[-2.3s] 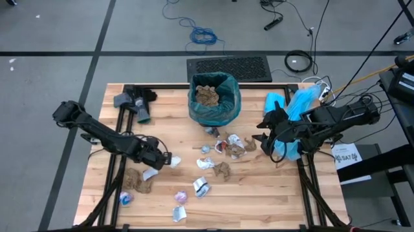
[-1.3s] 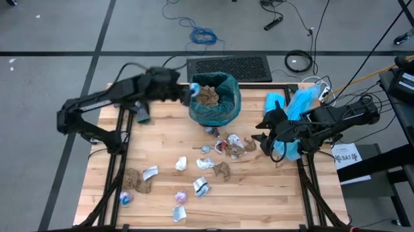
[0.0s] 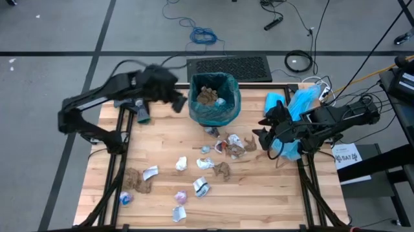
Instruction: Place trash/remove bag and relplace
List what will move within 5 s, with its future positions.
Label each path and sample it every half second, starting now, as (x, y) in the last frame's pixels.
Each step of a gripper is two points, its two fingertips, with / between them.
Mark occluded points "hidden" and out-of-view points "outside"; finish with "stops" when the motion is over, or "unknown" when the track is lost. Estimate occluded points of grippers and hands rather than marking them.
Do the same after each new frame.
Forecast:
crumpled brown paper: (132, 179) (132, 179) hidden hidden hidden hidden hidden (146, 151) (181, 118) (198, 101) (204, 100)
robot's left gripper: (182, 95)/(186, 99) (160, 139)/(166, 141) (147, 179)/(154, 180) (136, 179)/(143, 182) (132, 178)/(138, 181) (135, 182)/(136, 182) (132, 177)/(132, 177) (149, 158)/(149, 158) (186, 124)/(186, 124) (210, 91)/(210, 91) (218, 88)/(222, 91)
robot's right gripper: (253, 130)/(259, 123) (254, 131)/(259, 123) (254, 134)/(259, 125) (254, 135)/(259, 127) (249, 134)/(254, 127) (244, 133)/(248, 126) (248, 134)/(253, 127) stops

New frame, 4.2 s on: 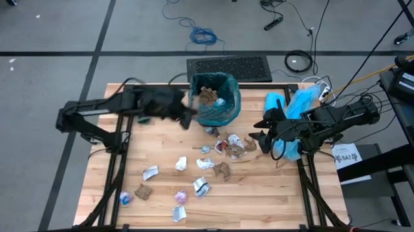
crumpled brown paper: (193, 102) (200, 101) (207, 100) (210, 99) stops
white paper slip: (150, 173) (150, 173) (150, 173) (150, 173) (150, 173) (150, 173) (150, 172) (149, 170) (154, 168) (175, 139) (195, 111)
robot's left gripper: (197, 110)/(197, 110) (215, 88)/(217, 90) (218, 87)/(222, 91) (199, 101)/(202, 105) (160, 142)/(166, 147) (151, 166)/(157, 171) (148, 168)/(152, 173) (144, 167)/(145, 169) (144, 169)/(144, 170) (158, 156)/(158, 156) (187, 114)/(187, 114)

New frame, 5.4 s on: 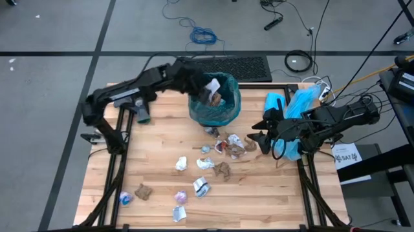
small crumpled brown paper: (250, 144) (250, 144) (250, 145) (250, 145) (250, 146) (253, 150) (254, 141) (239, 112) (219, 89) (215, 95) (215, 97)
robot's left gripper: (209, 91)/(209, 91) (215, 79)/(219, 81) (204, 94)/(207, 97) (168, 126)/(173, 130) (163, 139)/(167, 145) (159, 149)/(163, 156) (159, 144)/(161, 152) (153, 137)/(154, 144) (148, 130)/(149, 136) stops
robot's right gripper: (248, 135)/(252, 128) (248, 135)/(252, 128) (251, 141)/(256, 134) (255, 144)/(262, 140) (251, 142)/(258, 138) (253, 147)/(253, 147) (251, 136)/(251, 136) (242, 110)/(242, 110) (215, 86)/(215, 86) (215, 79)/(219, 78) (229, 107)/(234, 103)

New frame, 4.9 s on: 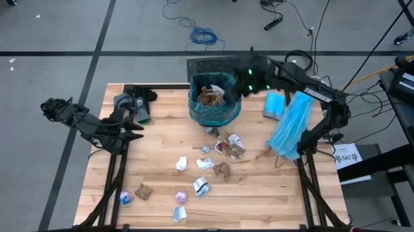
crumpled brown paper: (235, 150) (235, 150) (234, 150) (234, 150) (235, 150) (229, 139) (219, 120) (210, 102) (207, 96) stops
robot's right gripper: (223, 95)/(228, 92) (243, 141)/(246, 136) (236, 150)/(238, 145) (235, 153)/(237, 149) (239, 153)/(239, 153) (249, 131)/(249, 131) (235, 99)/(235, 99) (212, 85)/(214, 83) (222, 84)/(227, 78) (256, 117)/(260, 111) (241, 140)/(242, 134)

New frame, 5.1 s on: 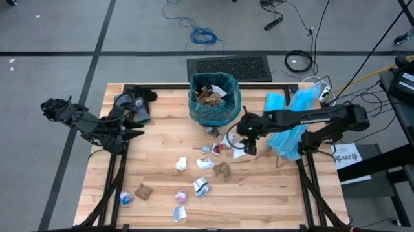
white paper sheet: (240, 150) (239, 150) (238, 151) (234, 140) (221, 104) (206, 85) (201, 91) (203, 97) stops
robot's right gripper: (239, 142)/(240, 135) (238, 145)/(238, 139) (238, 149)/(238, 148) (241, 143)/(241, 143) (225, 99)/(225, 99) (211, 82)/(211, 82) (205, 85)/(208, 81) (205, 86)/(210, 80) (205, 86)/(210, 80) (224, 91)/(228, 85) (242, 131)/(246, 125)

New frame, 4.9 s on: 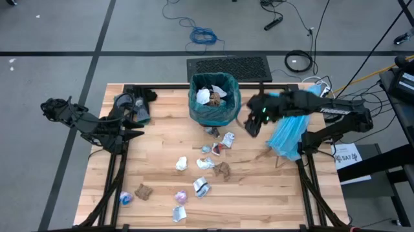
crumpled brown paper: (222, 170) hidden hidden (220, 175) (213, 153) (212, 105) (210, 88) (206, 93) (203, 98) stops
robot's right gripper: (244, 123)/(248, 117) (229, 159)/(232, 152) (222, 171)/(226, 166) (222, 168)/(223, 168) (217, 149)/(217, 149) (211, 95)/(211, 95) (208, 96)/(210, 95) (205, 96)/(211, 93) (220, 97)/(226, 93) (234, 124)/(241, 120) (232, 137)/(239, 132)

